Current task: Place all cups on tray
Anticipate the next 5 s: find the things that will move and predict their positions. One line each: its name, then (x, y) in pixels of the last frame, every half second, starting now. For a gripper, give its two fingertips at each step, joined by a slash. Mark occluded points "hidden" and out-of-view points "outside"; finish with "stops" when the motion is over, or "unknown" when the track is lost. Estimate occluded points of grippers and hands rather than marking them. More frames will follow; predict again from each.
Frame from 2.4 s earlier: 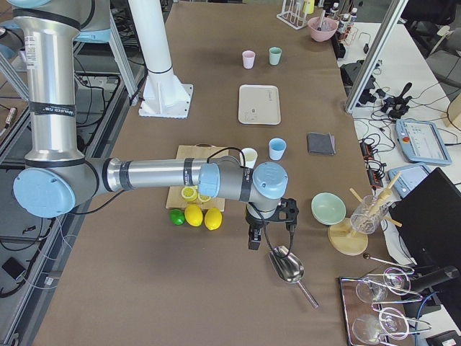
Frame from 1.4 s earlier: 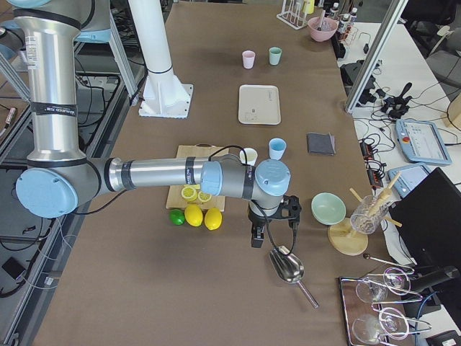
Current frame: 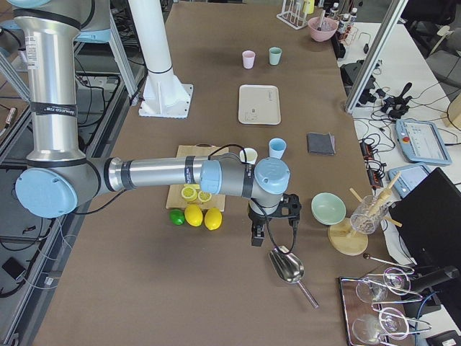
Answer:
robot's left gripper: outside outside outside outside/(268, 0) (269, 14)/(268, 18) (267, 22)/(268, 28) (255, 36)/(255, 43) (250, 41)/(250, 49) (247, 47)/(246, 54) (247, 53)/(246, 55) (245, 53)/(245, 53)
robot's right gripper: (256, 215)/(255, 240) (256, 214)/(255, 240) (256, 214)/(256, 239) (258, 209)/(258, 234) (261, 197)/(260, 222) (265, 182)/(263, 205) (268, 173)/(266, 195) (267, 172)/(266, 194) stops

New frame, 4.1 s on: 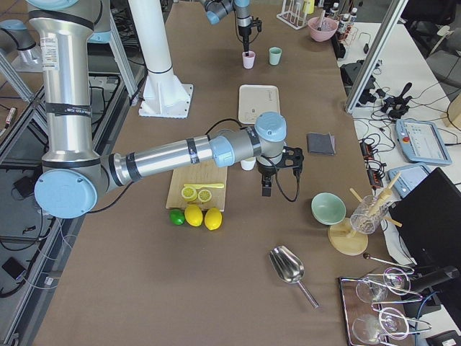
pink cup: (249, 60) (248, 59) (247, 58) (248, 64) (249, 72) (250, 80) (250, 83) (249, 84) stops
robot's left gripper: (246, 48)/(246, 55) (247, 53)/(246, 55) (245, 53)/(245, 53) (250, 58)/(250, 58) (249, 69)/(250, 70) (249, 75)/(249, 75) (247, 80)/(247, 80) (247, 81)/(247, 81) (247, 80)/(247, 81) (247, 78)/(248, 83) (246, 75)/(249, 83)
robot's right gripper: (268, 171)/(266, 193) (268, 170)/(267, 192) (268, 169)/(267, 191) (271, 160)/(270, 181) (271, 149)/(270, 168) (268, 145)/(268, 163) (267, 145)/(266, 163) (264, 145)/(265, 162) (260, 147)/(261, 164) (256, 151)/(256, 167) (251, 152)/(252, 168)

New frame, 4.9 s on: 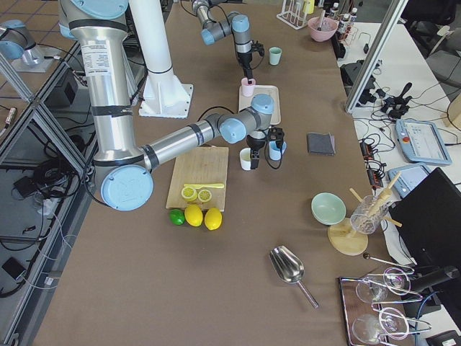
cream cup: (249, 159) (249, 158) (250, 157) (252, 147) (253, 128) (255, 109) (254, 107) (252, 108) stops
robot's left gripper: (246, 75)/(249, 83) (246, 74)/(249, 83) (248, 70)/(251, 78) (254, 59)/(256, 66) (267, 41)/(268, 49) (275, 29)/(274, 38) (278, 27)/(277, 35) (281, 27)/(280, 36) (281, 28)/(280, 37) (282, 33)/(282, 42) (279, 36)/(278, 45)
robot's right gripper: (252, 152)/(252, 168) (251, 158)/(251, 173) (251, 163)/(252, 169) (252, 155)/(252, 156) (257, 136)/(257, 137) (256, 111)/(256, 111) (254, 106)/(254, 106) (253, 109)/(253, 110) (250, 111)/(250, 111) (251, 106)/(250, 112) (251, 93)/(250, 106)

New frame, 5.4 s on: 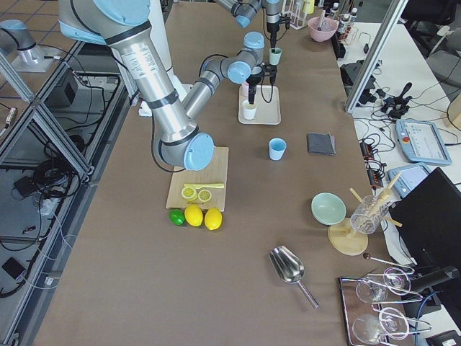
green cup: (275, 56) hidden hidden hidden (274, 66) (273, 73) (271, 80) (269, 86) (270, 87) (270, 88) hidden
robot's left gripper: (273, 43)/(272, 51) (271, 49)/(270, 54) (275, 51)/(275, 52) (280, 50)/(280, 50) (273, 61)/(273, 61) (268, 71)/(268, 72) (267, 78)/(267, 78) (267, 81)/(267, 81) (267, 78)/(268, 83) (269, 71)/(270, 80) (270, 69)/(271, 78)
robot's right gripper: (254, 89)/(252, 103) (262, 86)/(259, 101) (273, 96)/(271, 111) (278, 110)/(277, 126) (282, 124)/(282, 139) (285, 129)/(285, 145) (286, 134)/(286, 150) (287, 138)/(288, 153) (282, 139)/(282, 155) (276, 145)/(276, 159) (275, 150)/(275, 161)

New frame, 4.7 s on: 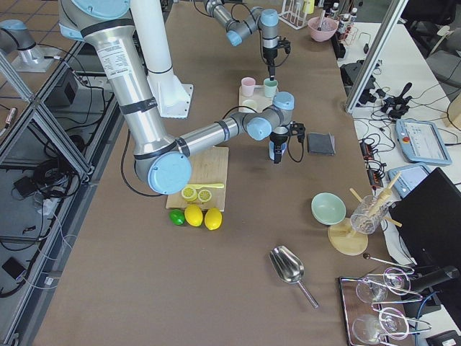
blue cup: (277, 149) (275, 140) (273, 132) (274, 123) (275, 114) (275, 109) stops
robot's left gripper: (269, 71)/(271, 79) (271, 66)/(273, 75) (276, 54)/(278, 63) (280, 37)/(280, 45) (283, 24)/(281, 32) (283, 18)/(281, 26) (283, 15)/(281, 23) (282, 13)/(280, 20) (278, 2)/(276, 9) outside outside
robot's right gripper: (275, 148)/(276, 162) (275, 150)/(275, 154) (272, 133)/(272, 133) (271, 113)/(271, 114) (277, 111)/(277, 111) (273, 110)/(273, 110) (272, 106)/(272, 108) (282, 91)/(279, 104) (280, 112)/(279, 129) (269, 164)/(270, 185) (257, 205)/(257, 230)

